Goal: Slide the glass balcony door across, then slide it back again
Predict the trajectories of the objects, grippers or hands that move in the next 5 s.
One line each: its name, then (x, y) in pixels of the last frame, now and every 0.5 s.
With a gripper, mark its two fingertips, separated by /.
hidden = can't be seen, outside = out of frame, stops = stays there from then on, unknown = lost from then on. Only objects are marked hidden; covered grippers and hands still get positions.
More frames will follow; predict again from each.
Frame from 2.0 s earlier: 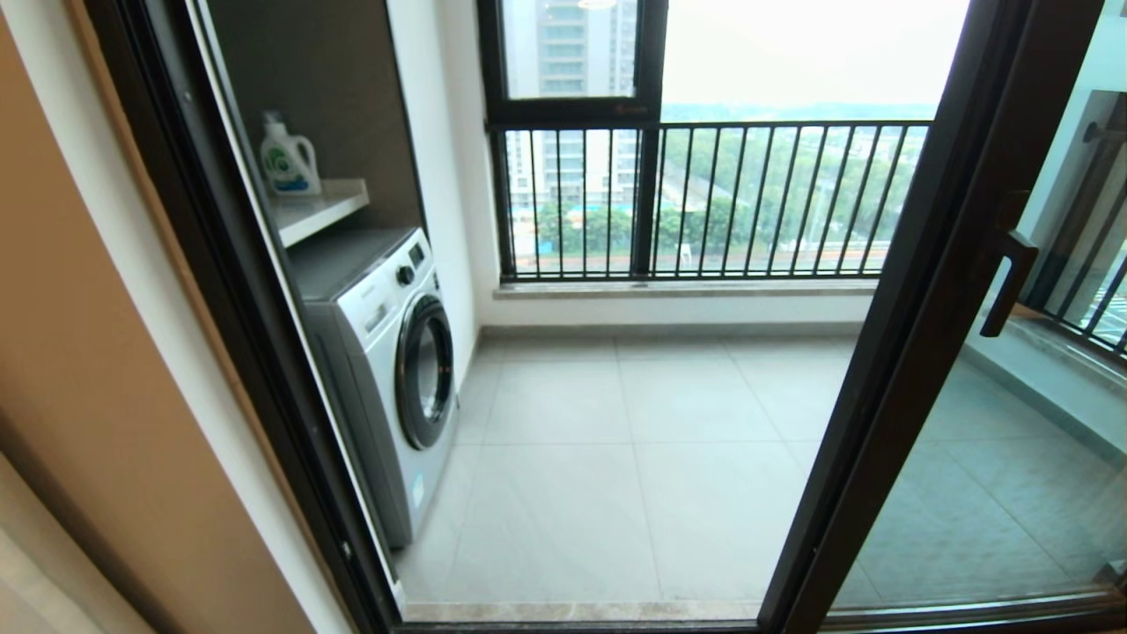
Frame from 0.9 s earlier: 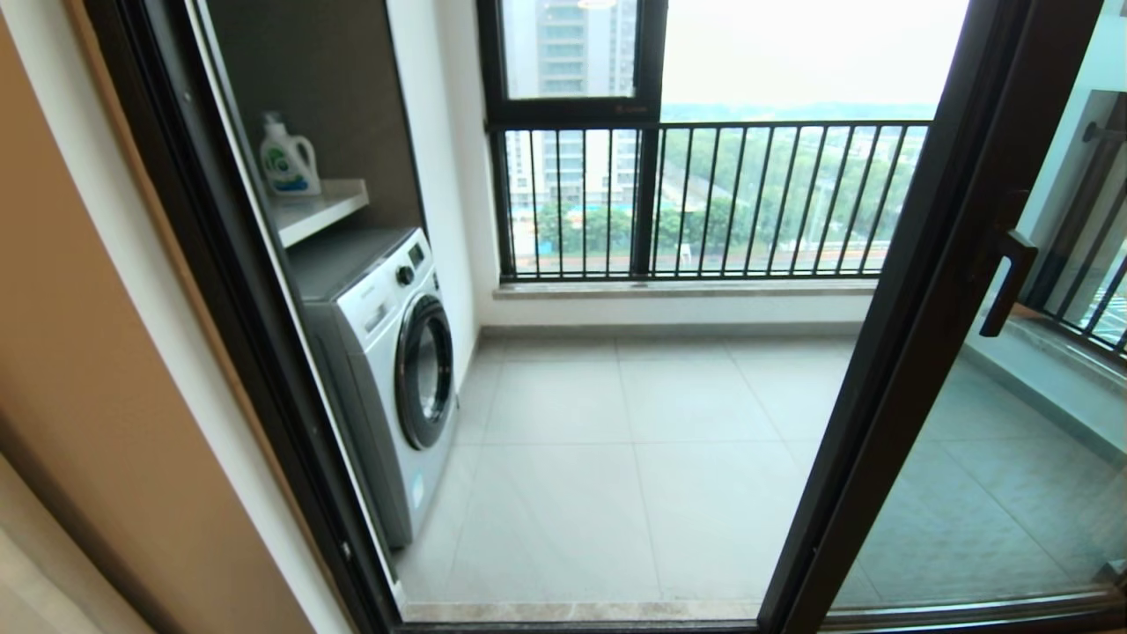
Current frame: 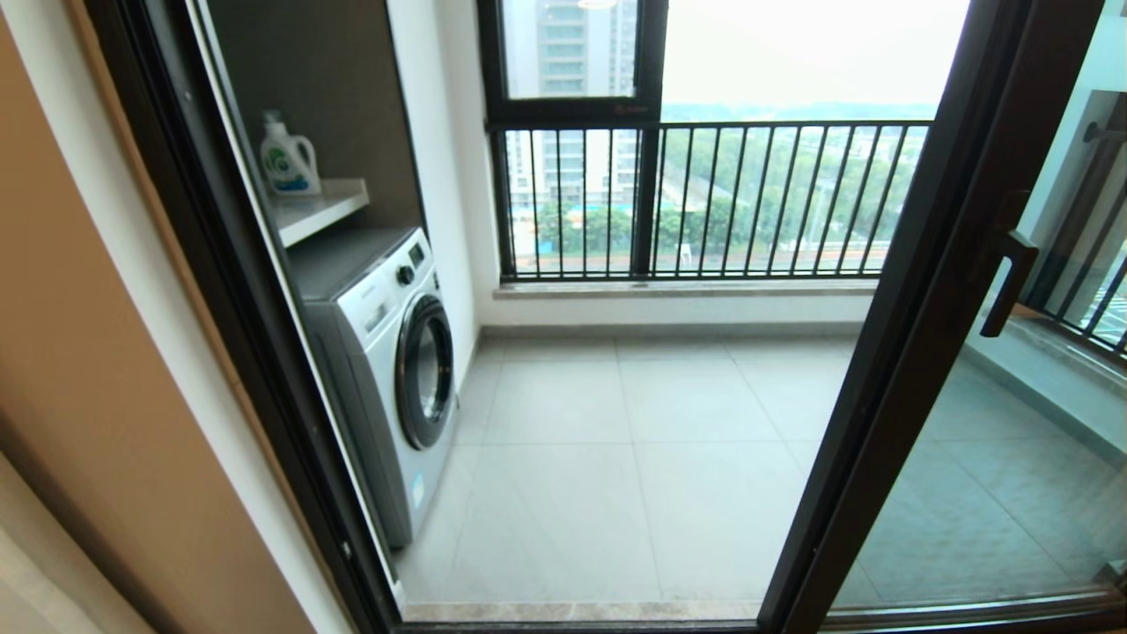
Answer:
robot's right gripper: outside outside outside outside outside outside (1070, 242)/(1073, 242) (1031, 256)/(1034, 257) (1001, 260)/(1003, 260) (983, 259)/(985, 260) (967, 261)/(969, 262)

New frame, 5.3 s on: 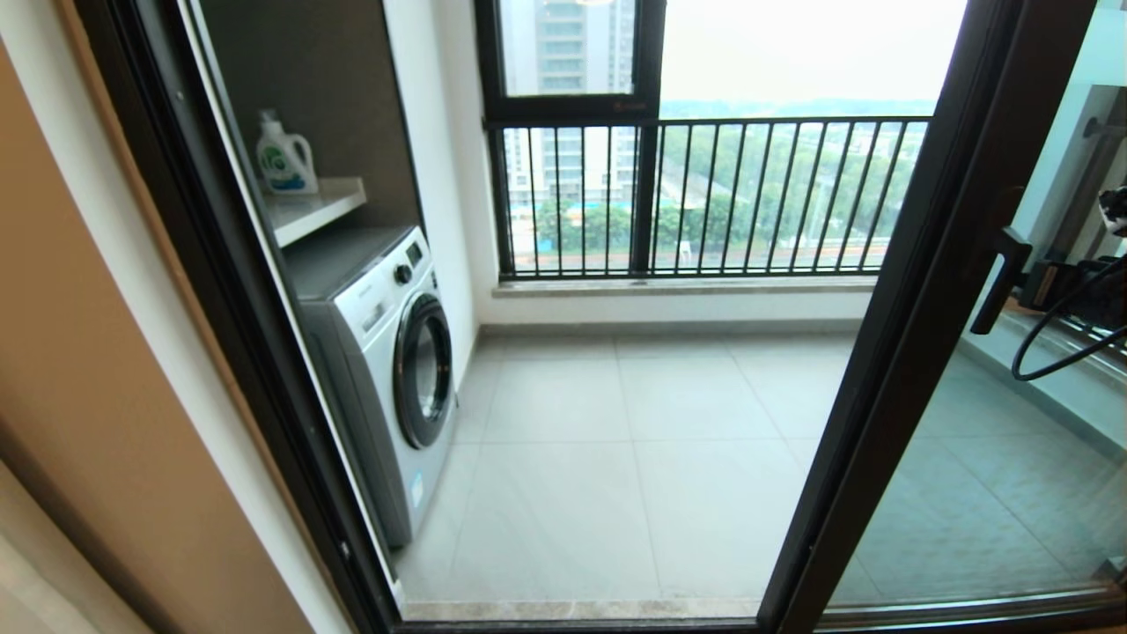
dark-framed sliding glass door: (1006, 358) (999, 355) (992, 353) (982, 350) (970, 347) (958, 344) (952, 343) (946, 341) (932, 337) (912, 333) (895, 328)
robot's right gripper: (961, 262)/(964, 263) (948, 262)/(951, 262) (933, 261)/(935, 261) (910, 263)/(912, 263) (889, 263)/(891, 263) (864, 269)/(866, 269) (848, 269)/(850, 269) (833, 269)/(835, 269) (801, 272)/(803, 272) (766, 275)/(768, 275) (732, 284)/(734, 284)

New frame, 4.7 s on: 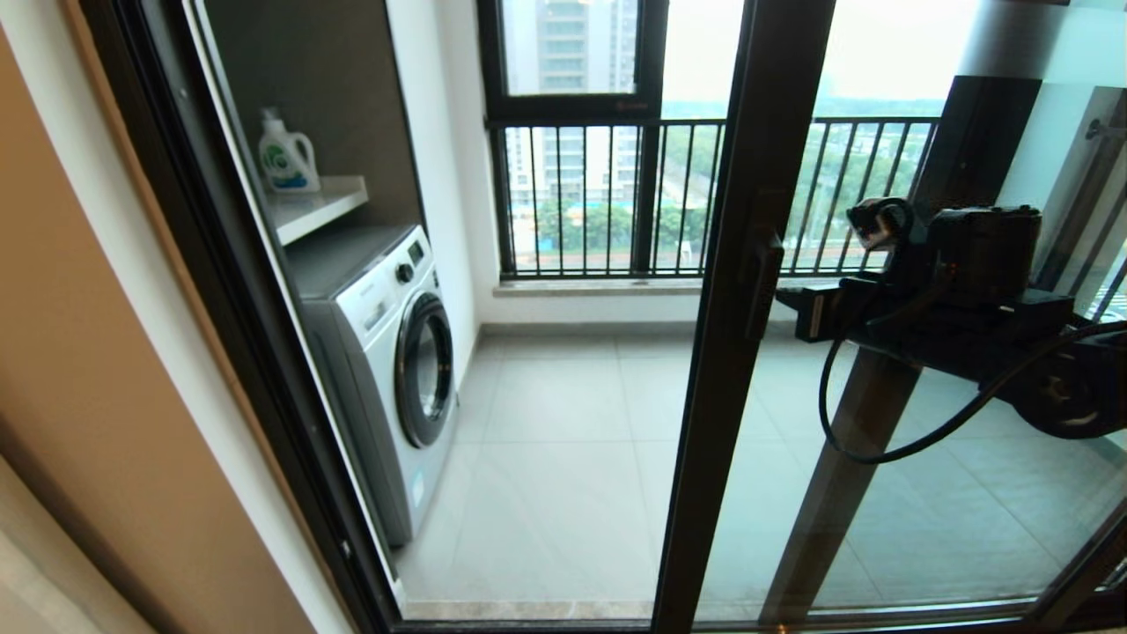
dark-framed sliding glass door: (905, 331) (892, 328) (889, 328) (889, 328) (889, 328) (889, 328) (889, 327) (886, 326) (879, 324) (867, 320) (855, 317)
robot's right gripper: (755, 278)/(757, 278) (716, 285)/(719, 285) (702, 285)/(704, 284) (723, 299)/(725, 299) (759, 248)/(762, 248) (733, 237)/(735, 237) (708, 237)/(710, 237) (690, 243)/(692, 243) (675, 240)/(677, 239) (653, 238)/(655, 238) (623, 245)/(625, 245)

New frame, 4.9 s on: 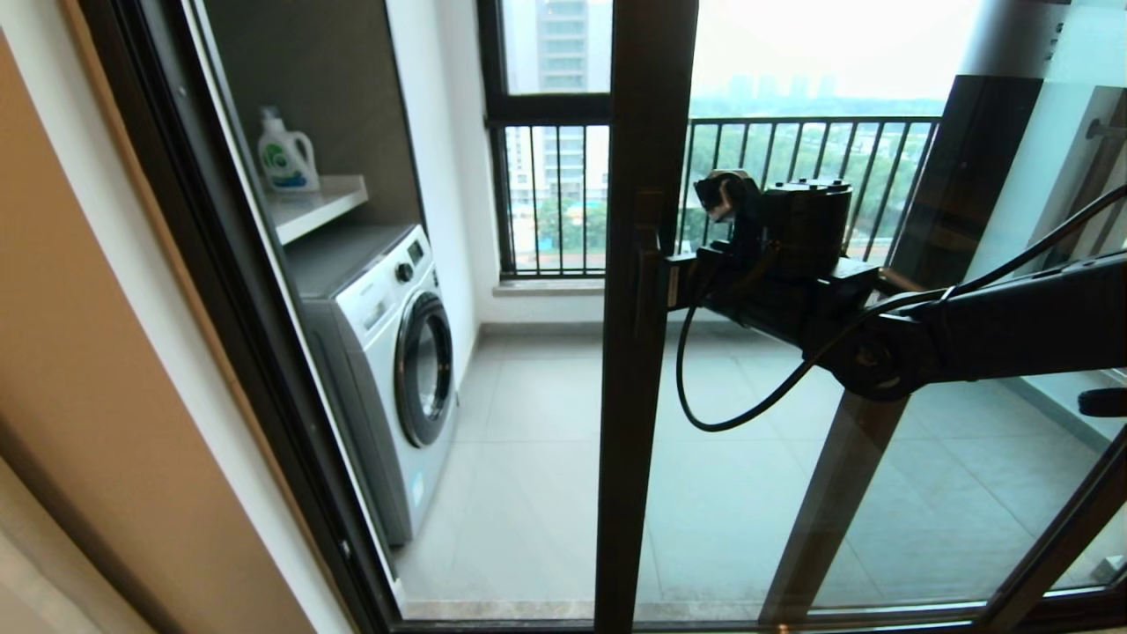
dark-framed sliding glass door: (856, 317) (846, 314) (838, 312) (829, 310) (821, 308) stops
robot's right gripper: (627, 244)/(629, 244) (600, 249)/(602, 248) (578, 255)/(580, 255) (562, 260)/(565, 260) (579, 268)/(582, 267) (648, 244)/(651, 244) (879, 239)/(883, 238) outside outside outside outside

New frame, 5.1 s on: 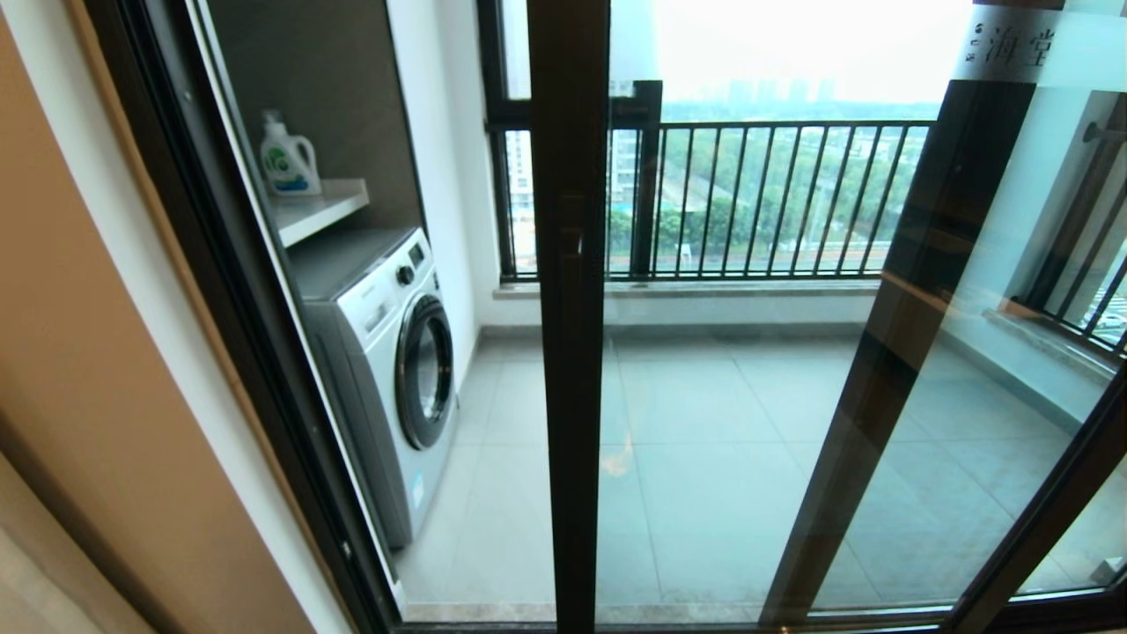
robot's left gripper: outside outside outside (194, 319)/(197, 321) (457, 187)/(460, 187) (553, 192)/(555, 193) (607, 219)/(610, 220) (637, 248)/(640, 248) (643, 257)/(646, 258) (619, 246)/(621, 246) (590, 246)/(593, 246)

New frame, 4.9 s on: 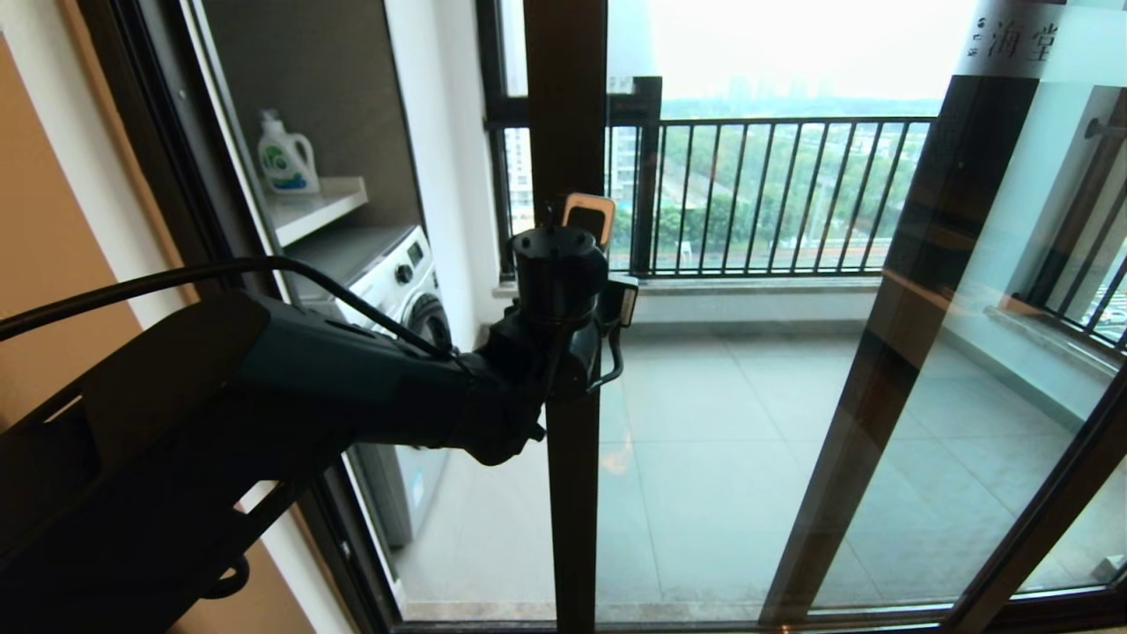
dark-framed sliding glass door: (819, 308) (815, 308) (804, 304) (785, 301) (762, 295) (743, 292) (733, 290) (721, 288) (702, 286) (684, 284) (676, 284)
robot's left gripper: (592, 246)/(595, 246) (572, 244)/(575, 244) (548, 242)/(551, 243) (511, 243)/(514, 244) (476, 243)/(479, 243) (442, 245)/(445, 245) (409, 246)/(412, 246) (380, 243)/(383, 243) (352, 249)/(355, 249) (326, 249)/(329, 248) (303, 250)/(306, 250)

